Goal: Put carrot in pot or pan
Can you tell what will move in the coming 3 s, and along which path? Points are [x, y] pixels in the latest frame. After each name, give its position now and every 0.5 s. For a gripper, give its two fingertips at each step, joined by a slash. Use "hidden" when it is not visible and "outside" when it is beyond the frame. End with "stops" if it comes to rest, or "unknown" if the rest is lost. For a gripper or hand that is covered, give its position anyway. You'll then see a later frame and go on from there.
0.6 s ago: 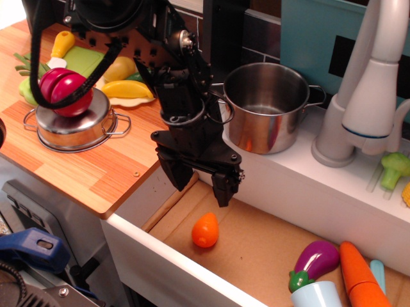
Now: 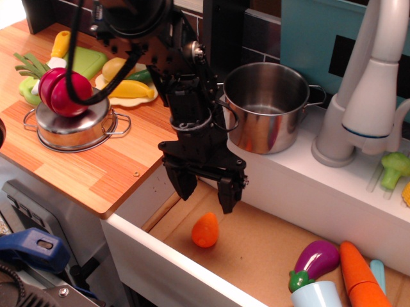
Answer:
small orange toy carrot: [205, 231] [205, 231] [205, 231] [207, 232] [208, 237] [206, 210] [202, 159]
black robot gripper: [185, 200]/[227, 212] [184, 211]/[225, 224] [184, 223]/[223, 235] [188, 231]/[223, 242] [193, 238]/[225, 250] [190, 211]/[222, 226] [185, 160]/[218, 178]

